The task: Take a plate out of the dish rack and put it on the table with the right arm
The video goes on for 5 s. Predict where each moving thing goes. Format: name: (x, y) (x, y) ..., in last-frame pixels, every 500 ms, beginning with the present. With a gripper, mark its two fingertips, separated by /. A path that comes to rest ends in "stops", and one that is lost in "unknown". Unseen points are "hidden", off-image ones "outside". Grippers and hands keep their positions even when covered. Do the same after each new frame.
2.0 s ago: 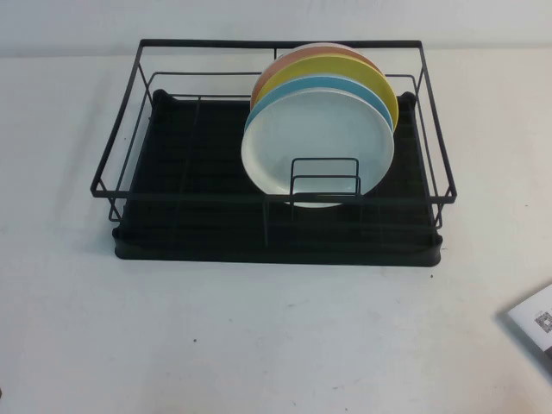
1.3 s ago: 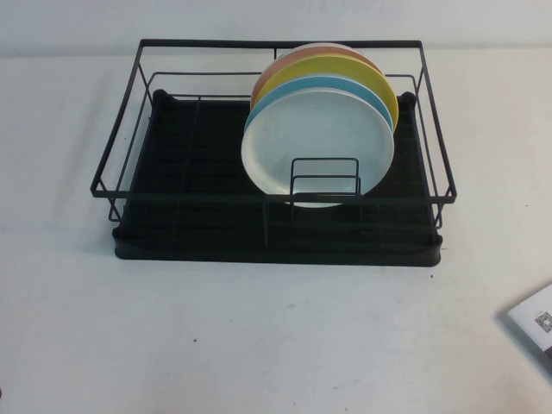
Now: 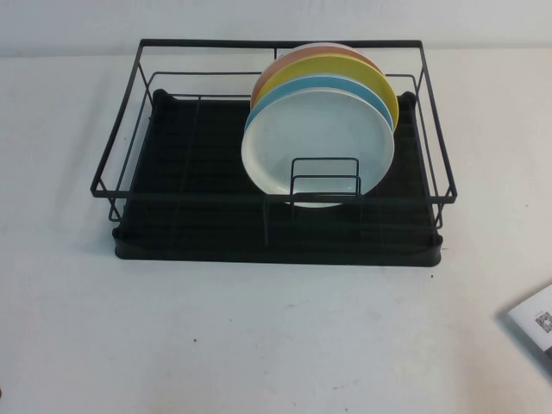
white plate: (317, 148) (317, 148) (317, 148) (317, 148) (317, 148) (317, 148) (318, 148) (318, 142) (317, 107) (332, 51) (380, 191)
robot's right gripper: outside outside (544, 132)/(544, 132) (453, 98)/(455, 96) (357, 125)/(366, 102) (337, 107)/(346, 84) (336, 114)/(345, 93) (343, 107)/(347, 98) (349, 51)/(352, 44) outside (458, 140)/(464, 136)

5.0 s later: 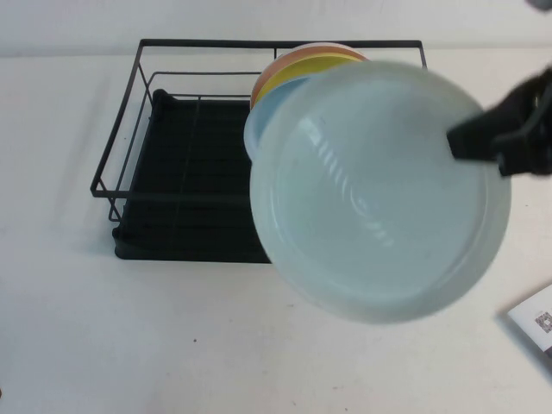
white plate: (380, 191) (342, 310) (330, 310) (327, 316) (323, 323) (320, 328) stops
robot's right gripper: (458, 140)/(464, 136) (410, 289)/(416, 290) (393, 296)/(399, 298) (391, 304)/(400, 306) (395, 309)/(413, 313) (435, 290)/(438, 290) (527, 332)/(527, 332) outside outside outside outside

